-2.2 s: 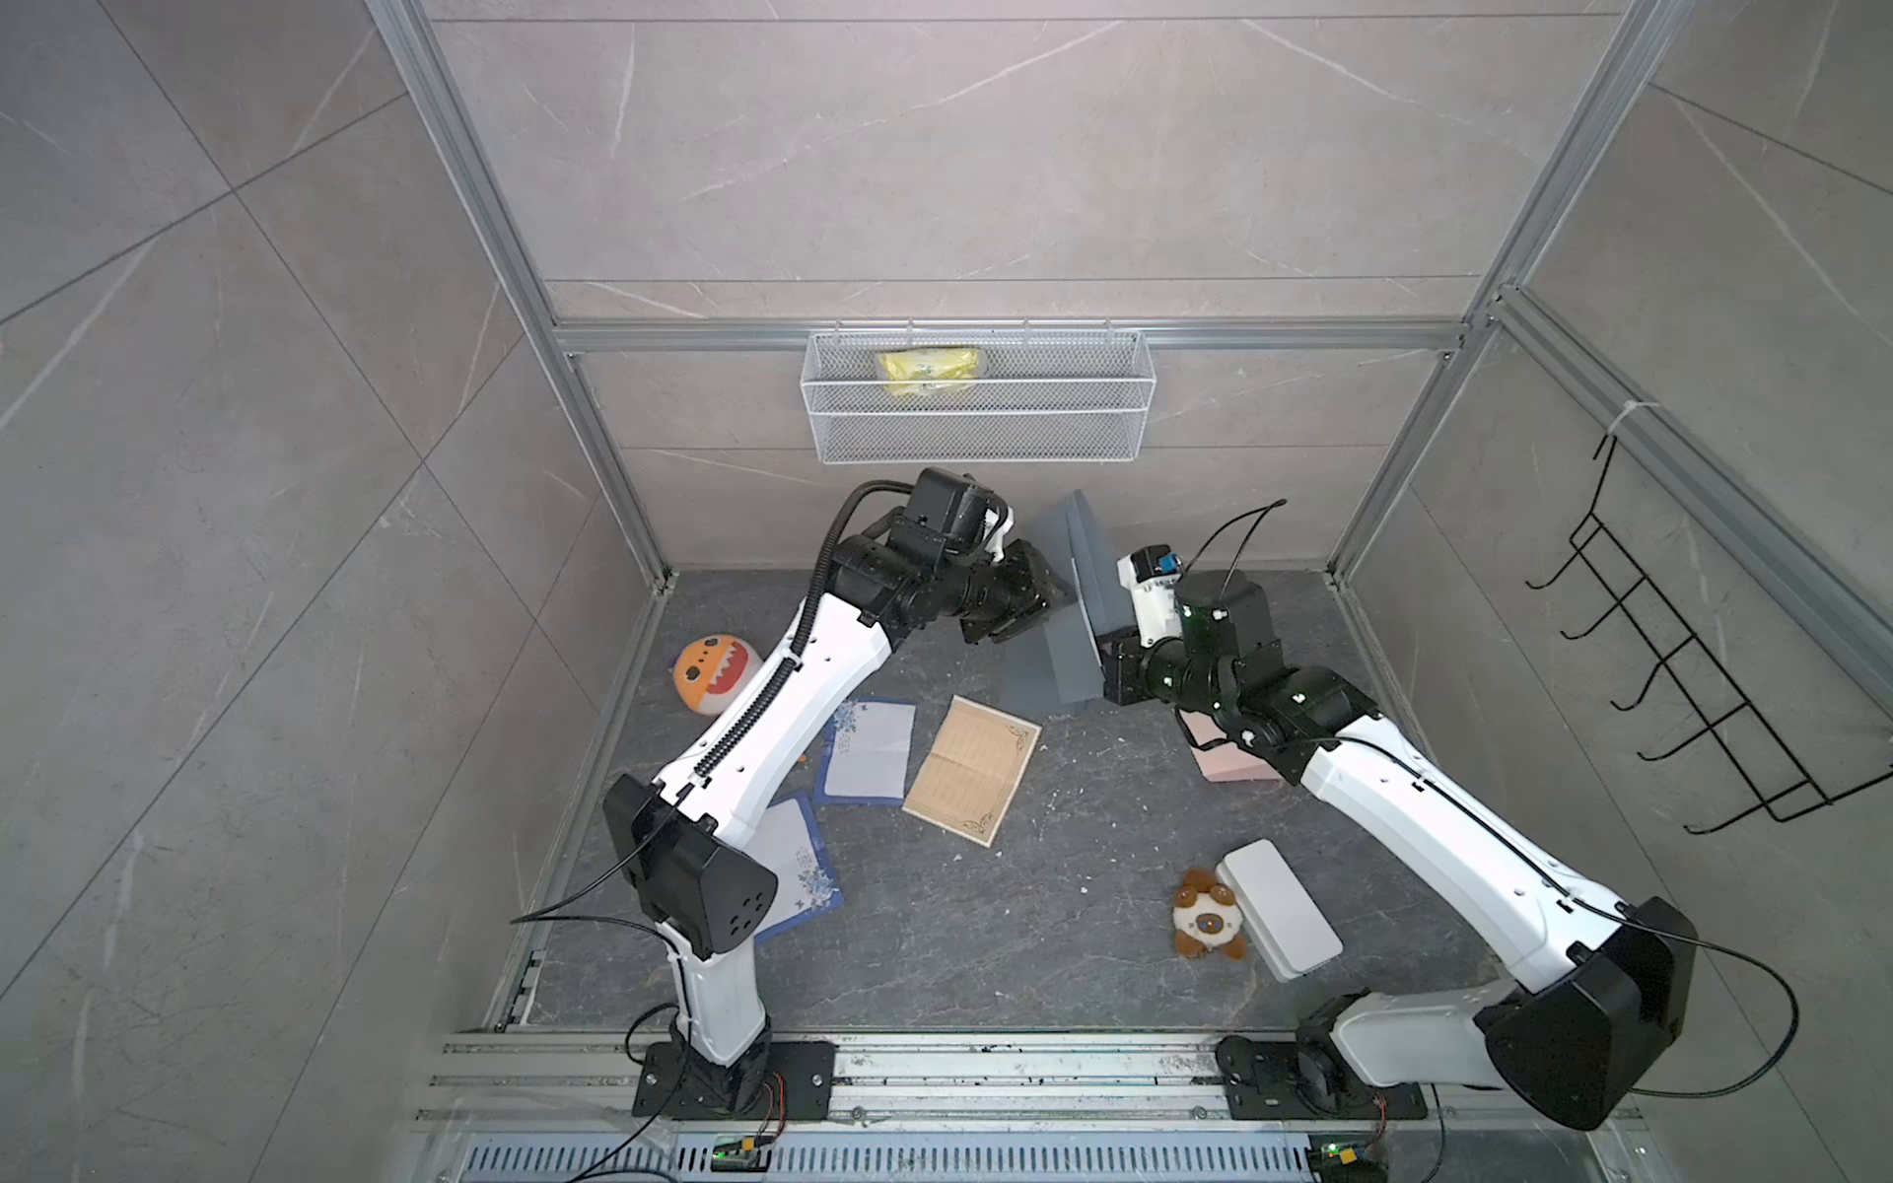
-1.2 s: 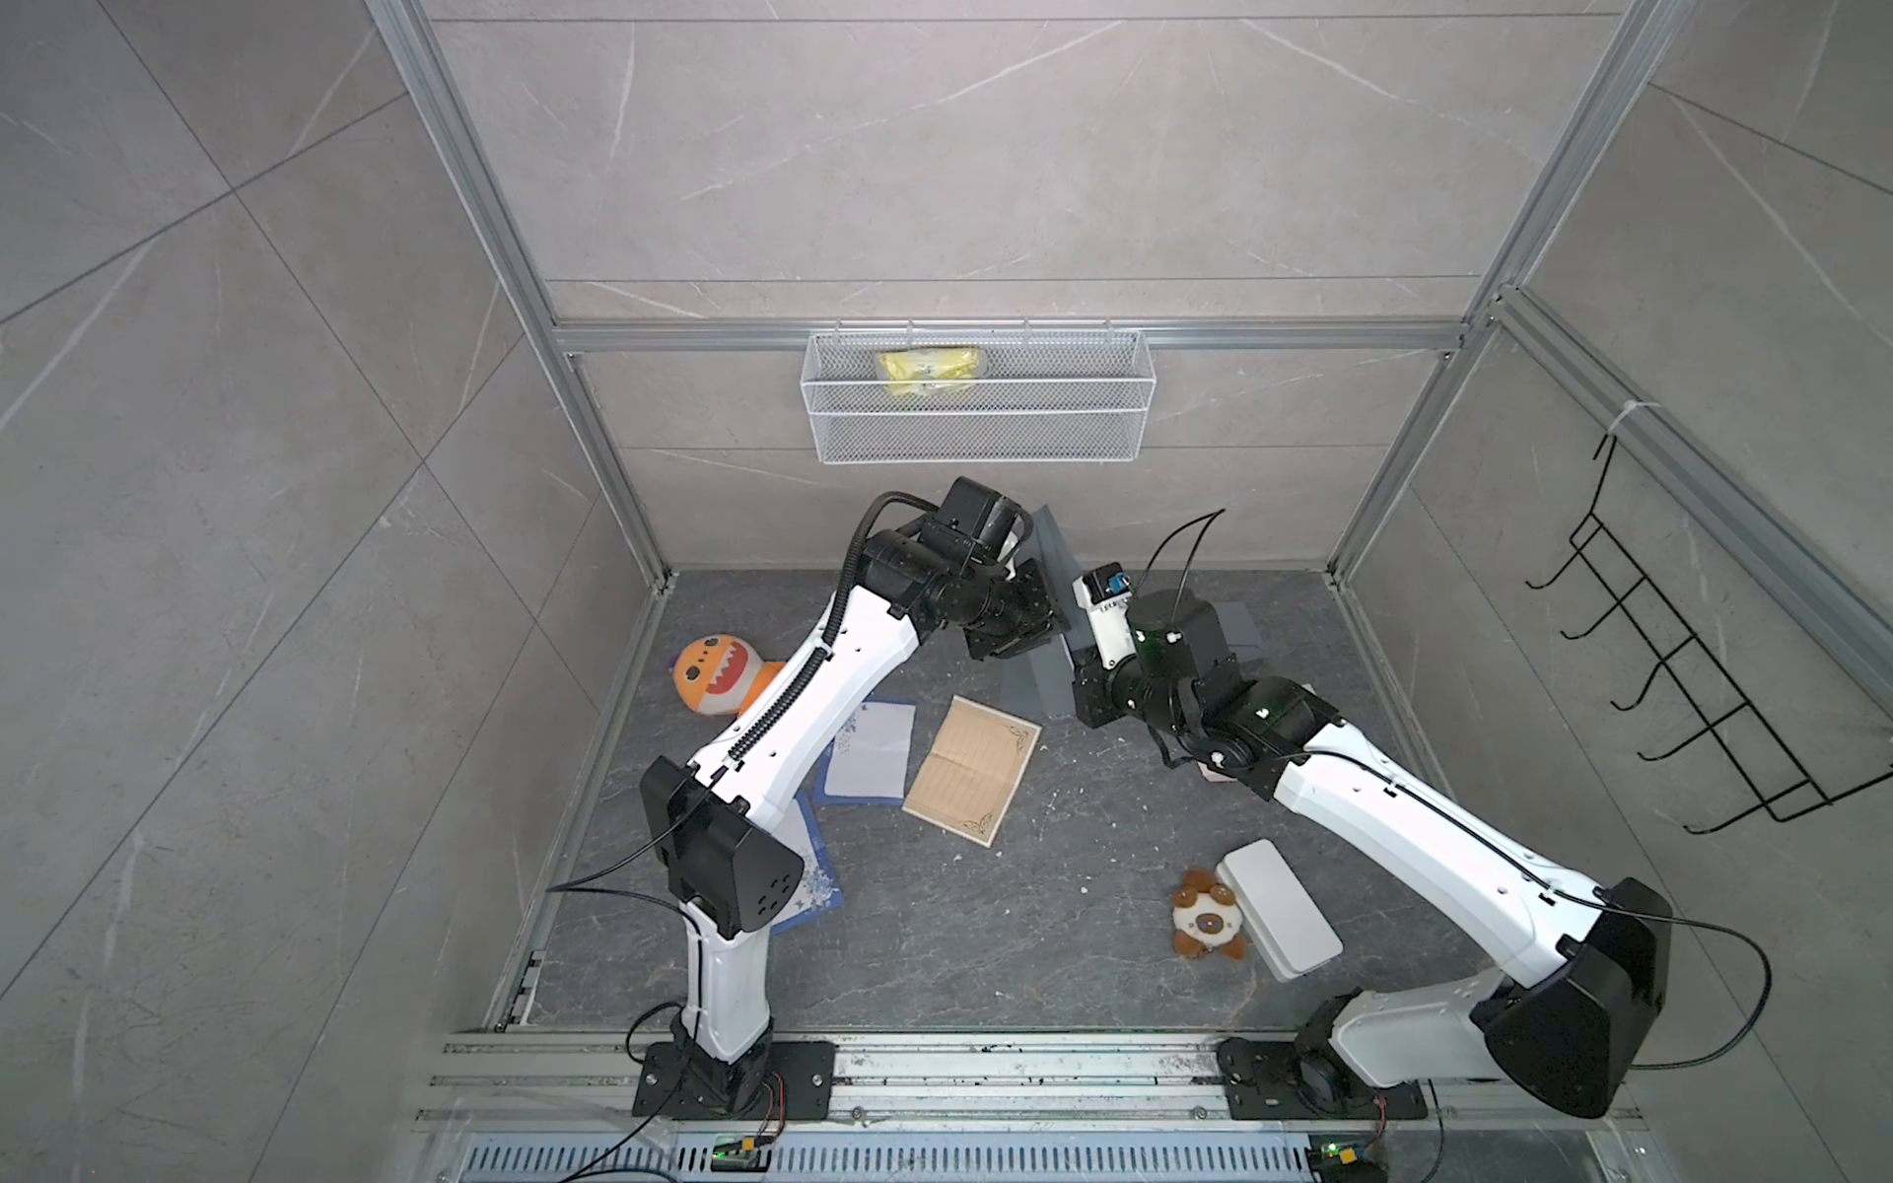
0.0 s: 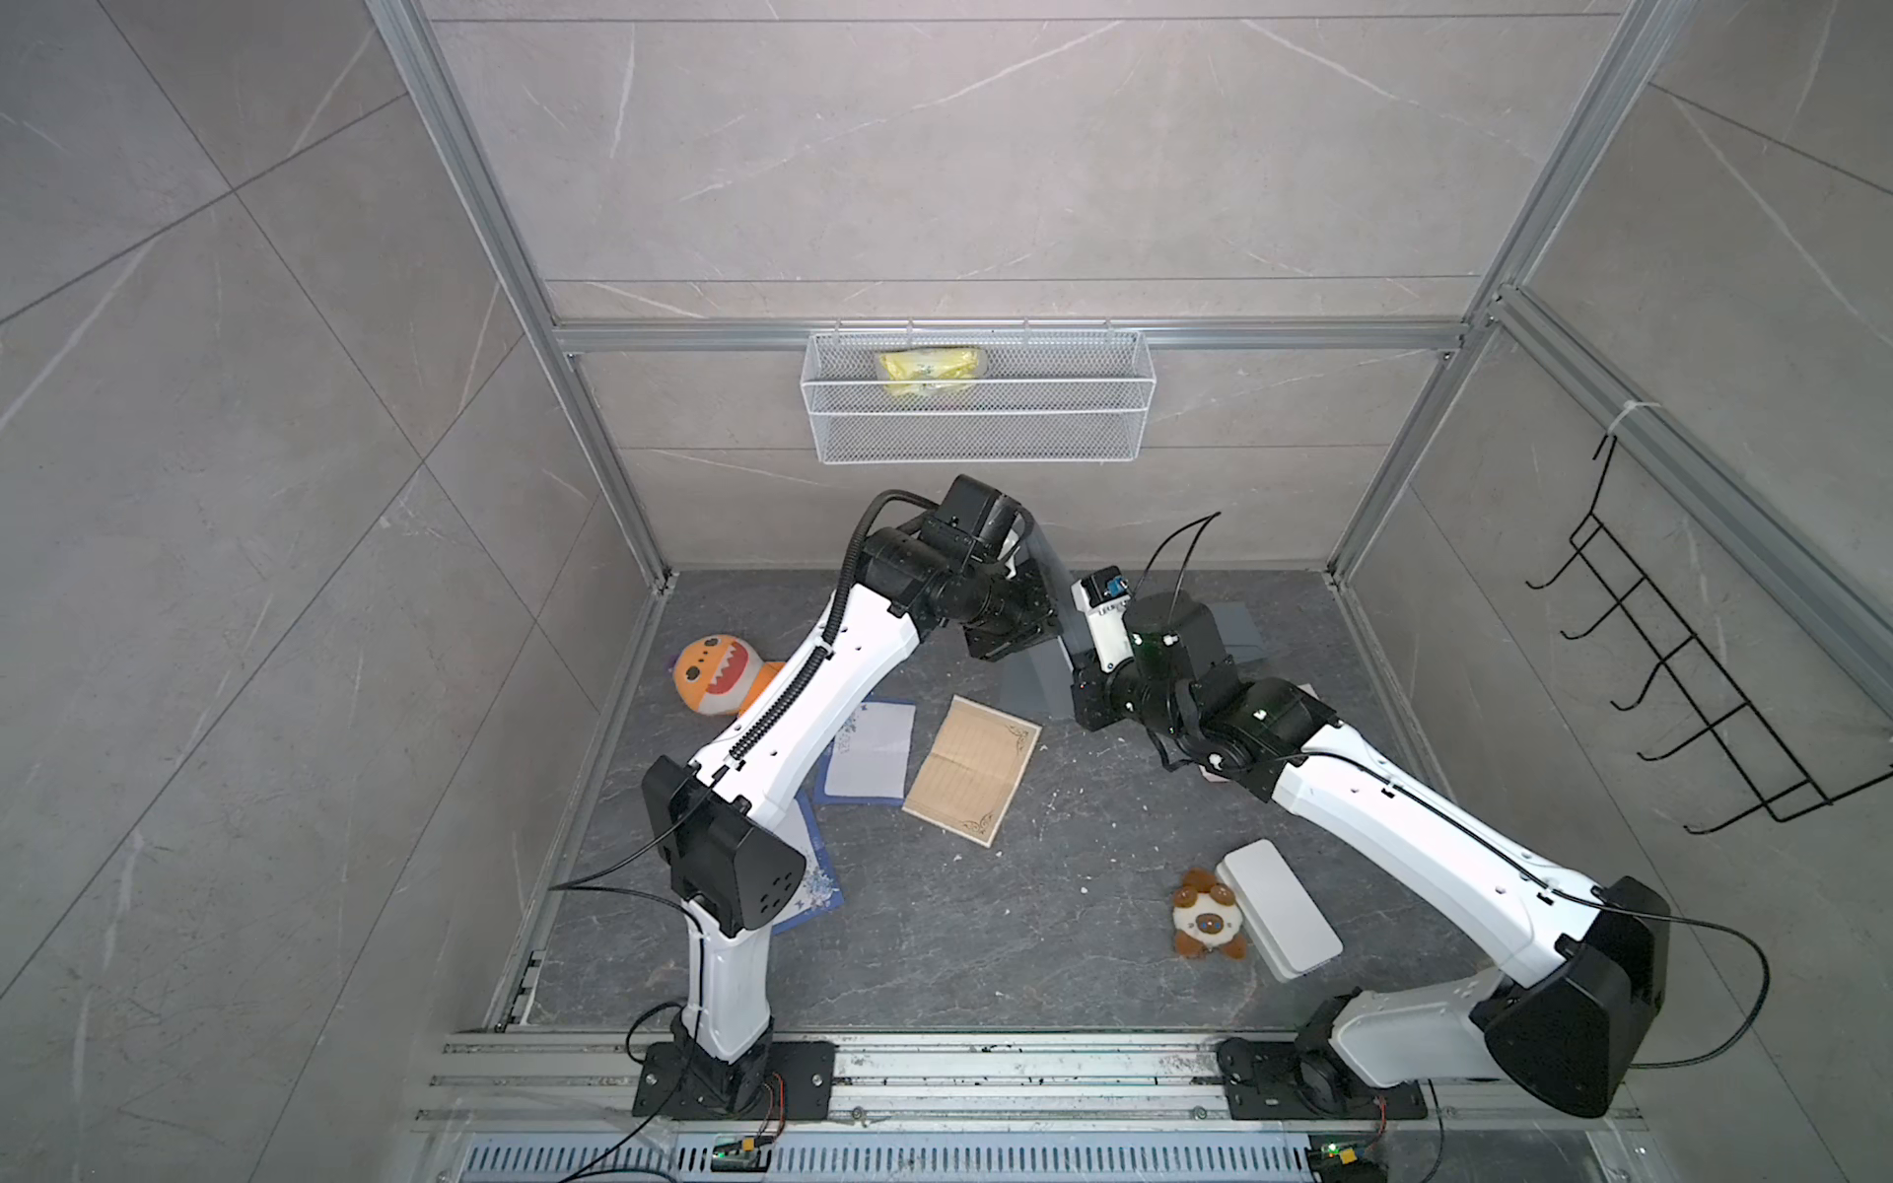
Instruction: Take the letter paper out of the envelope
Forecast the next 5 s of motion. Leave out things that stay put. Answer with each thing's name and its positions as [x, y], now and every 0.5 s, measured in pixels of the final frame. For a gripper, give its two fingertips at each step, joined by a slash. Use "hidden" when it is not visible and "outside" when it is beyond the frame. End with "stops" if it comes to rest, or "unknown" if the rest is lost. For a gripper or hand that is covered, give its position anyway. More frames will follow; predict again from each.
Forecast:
grey envelope: [1053, 618] [1063, 636] [1075, 652] [1100, 681] [1128, 770] [1103, 793] [1082, 810] stops
robot's left gripper: [1058, 631]/[1061, 629] [1059, 628]/[1062, 626] [1079, 608]/[1081, 606] [1067, 570]/[1070, 569] [1035, 595]/[1036, 593] [1033, 615]/[1035, 613] [1031, 621]/[1033, 620] [1032, 631]/[1034, 629] [1047, 607]/[1048, 606] stops
robot's right gripper: [1069, 662]/[1072, 661] [1070, 678]/[1072, 677] [1083, 688]/[1085, 688] [1107, 709]/[1109, 710] [1133, 818]/[1135, 820] [1123, 851]/[1125, 853] [1132, 845]/[1149, 856] [1147, 766]/[1172, 780] [1123, 641]/[1144, 676] [1103, 613]/[1112, 651] [1098, 597]/[1102, 634]

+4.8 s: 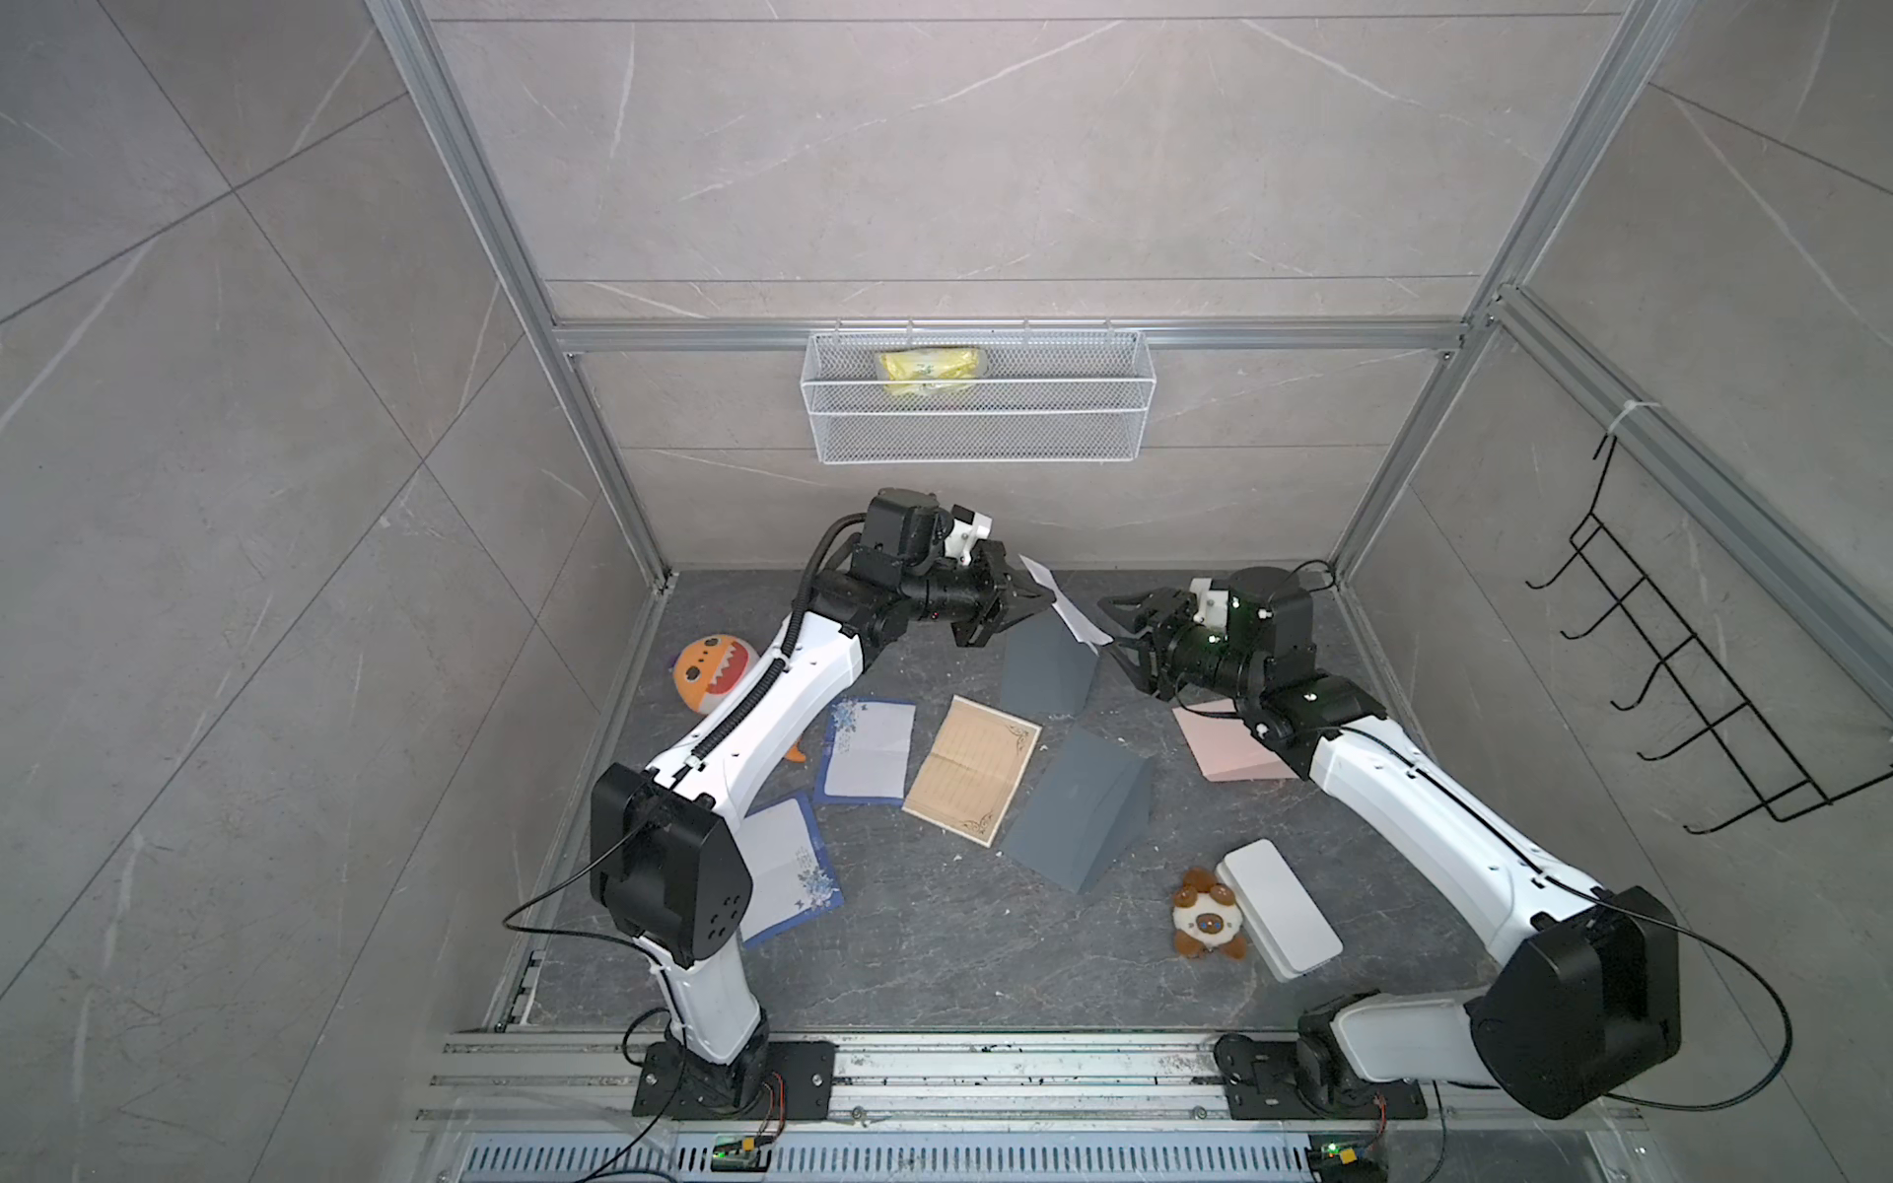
white letter paper with blue border: [1062, 603] [1069, 601] [1075, 604] [1084, 607] [1092, 615] [1111, 623] [1134, 619] [1125, 624] [1103, 618] [1082, 613] [1080, 615]
robot's left gripper: [1051, 598]/[1053, 596] [1052, 598]/[1053, 596] [1056, 605]/[1057, 603] [1069, 607]/[1070, 604] [1083, 613]/[1084, 611] [1068, 635]/[1094, 601] [1006, 603]/[1047, 580] [991, 596]/[1022, 590] [984, 631]/[1007, 619] [1007, 631]/[1028, 621] [996, 620]/[1020, 611]
robot's right gripper: [1100, 602]/[1105, 639] [1098, 600]/[1100, 635] [1100, 589]/[1098, 622] [1095, 589]/[1092, 620] [1092, 592]/[1090, 613] [1103, 606]/[1104, 609] [1128, 593]/[1130, 594] [1100, 653]/[1101, 652] [1076, 644]/[1077, 644] [1064, 621]/[1065, 621] [1071, 607]/[1071, 608]

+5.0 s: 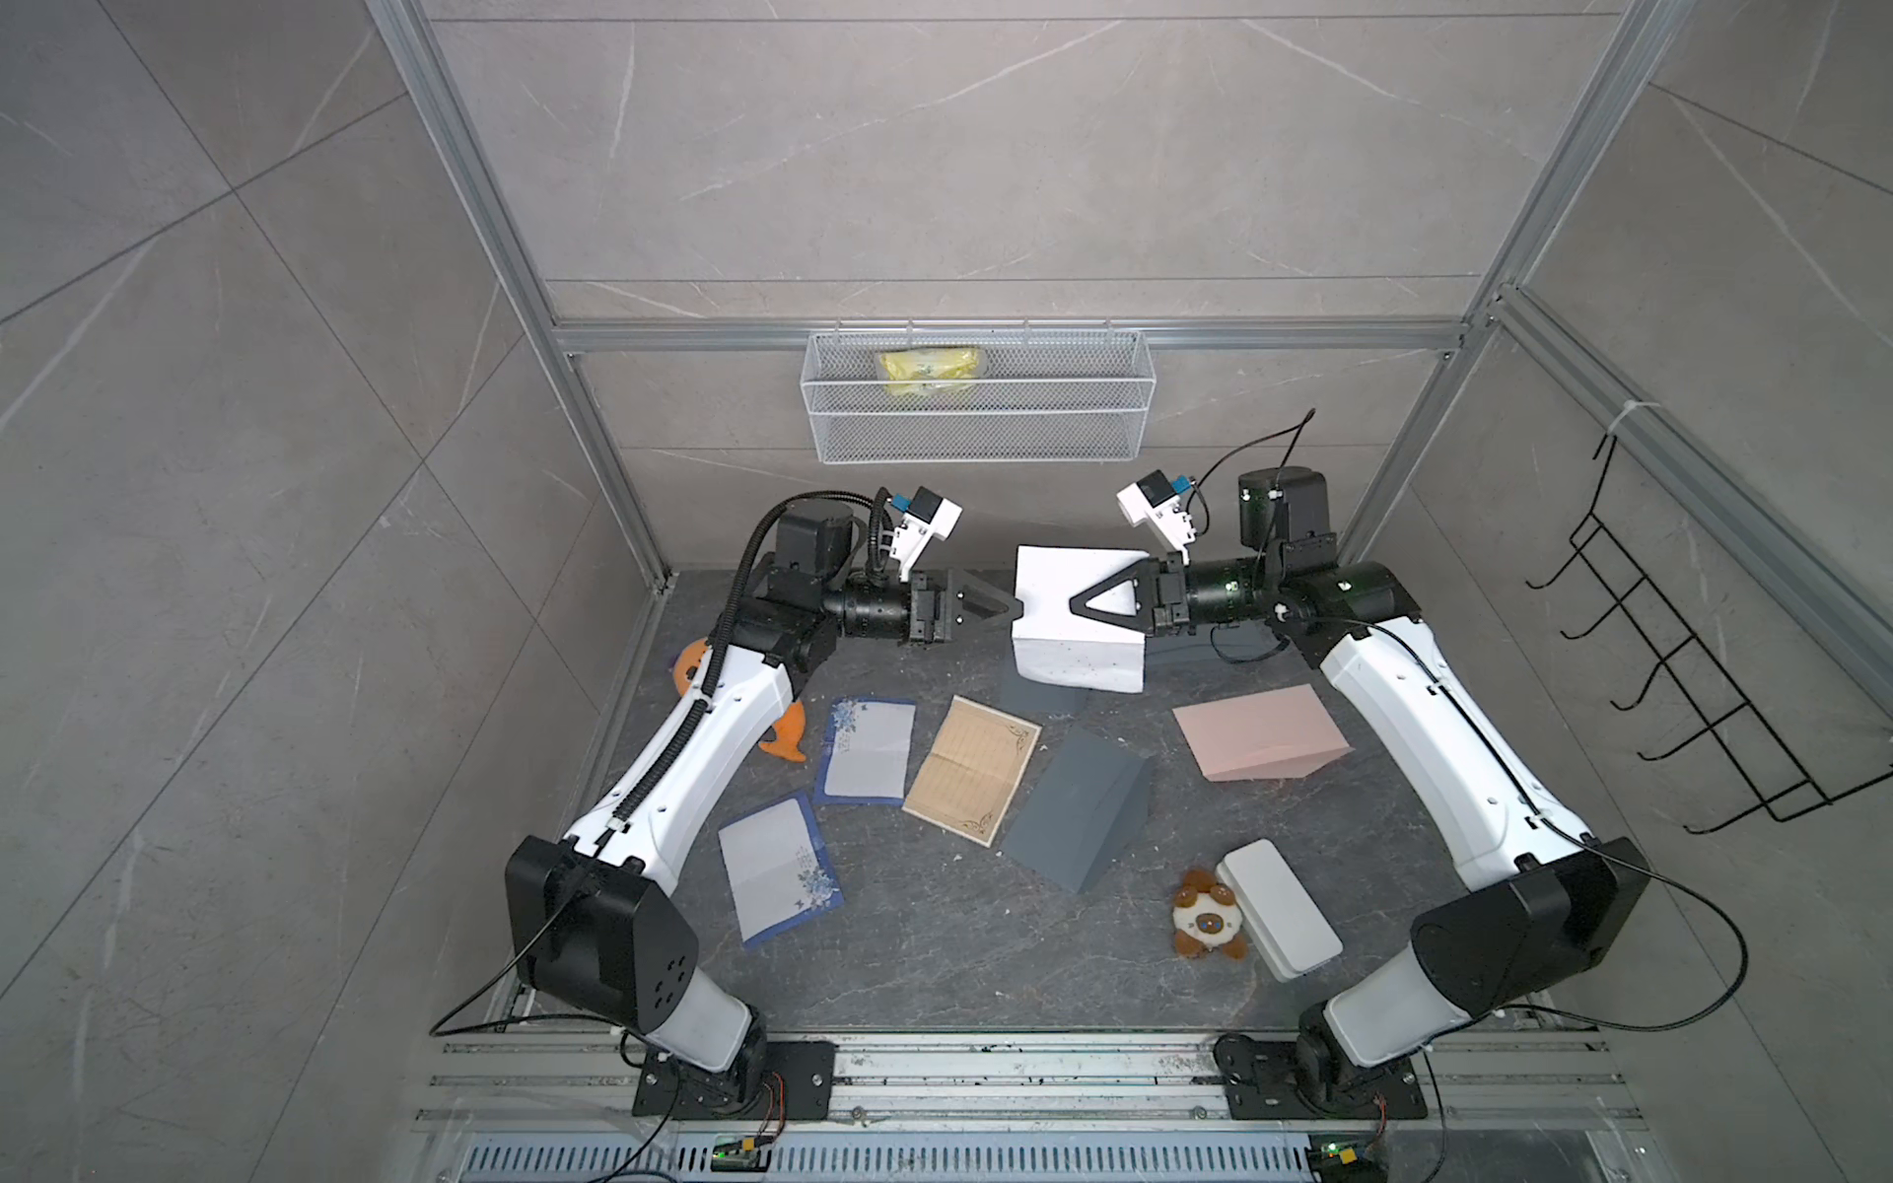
white letter paper with blue border: [1080, 615] [1071, 611] [1067, 617] [1064, 630] [1047, 627] [977, 647] [921, 642] stops
robot's left gripper: [996, 620]/[1020, 611] [1031, 639]/[1050, 630] [1037, 631]/[1048, 626] [1041, 628]/[1043, 627] [1026, 623]/[1027, 622] [967, 640]/[970, 641] [906, 627]/[907, 629] [920, 653]/[921, 654] [921, 643]/[938, 656] [917, 630]/[960, 658] [899, 588]/[969, 605]
robot's right gripper: [1071, 607]/[1071, 608] [1063, 594]/[1063, 595] [1060, 597]/[1061, 598] [1060, 600]/[1060, 601] [1081, 603]/[1096, 608] [1171, 620]/[1200, 623] [1164, 651]/[1189, 653] [1171, 674]/[1195, 676] [1168, 675]/[1191, 677] [1168, 675]/[1193, 679] [1178, 652]/[1255, 671]

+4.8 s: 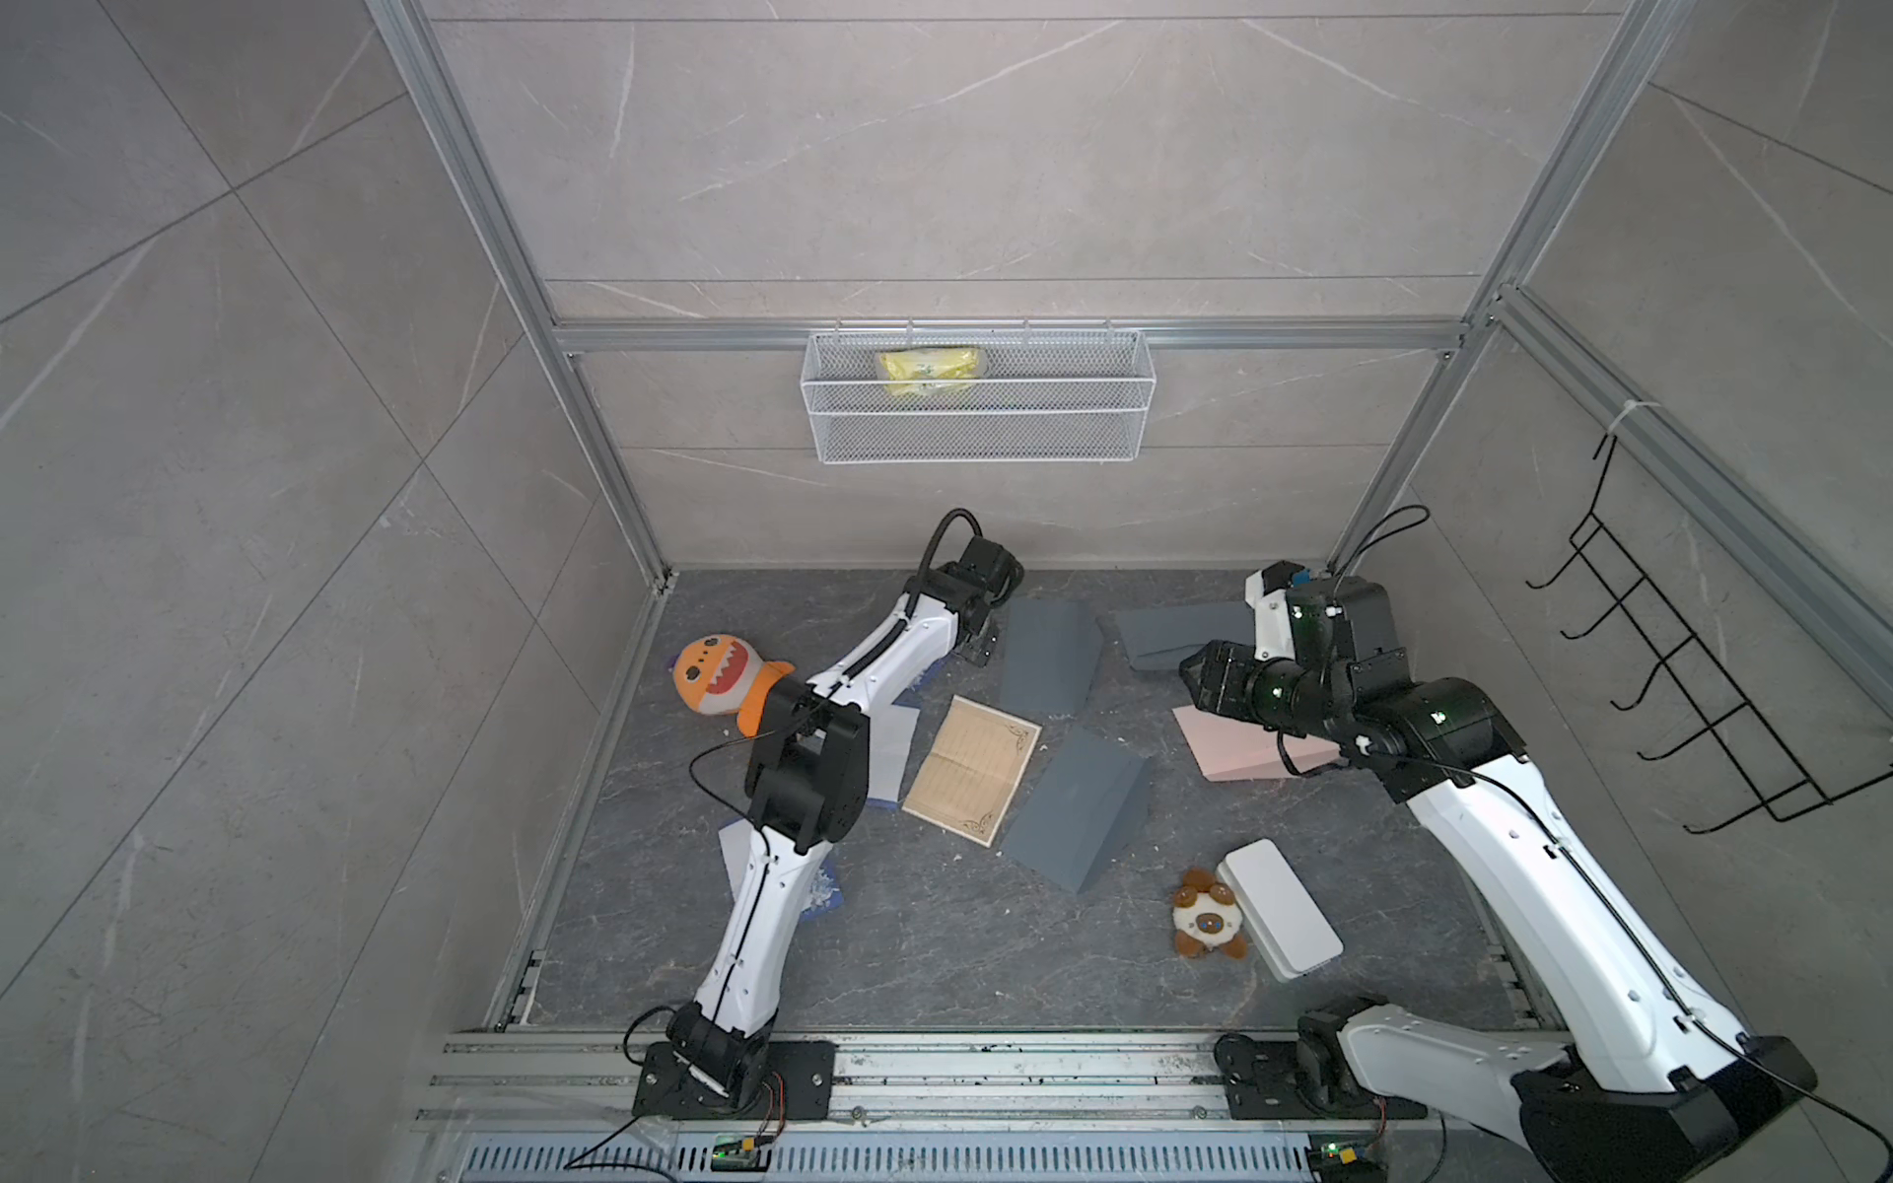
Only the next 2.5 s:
robot's left gripper: [910, 612]/[968, 640] [793, 609]/[871, 592] [678, 738]/[761, 714] [691, 775]/[766, 757] stops
robot's right gripper: [1181, 668]/[1222, 677] [1193, 633]/[1276, 653] [1210, 701]/[1292, 713] [1193, 729]/[1270, 729] [1194, 738]/[1269, 739] [1202, 716]/[1276, 720]

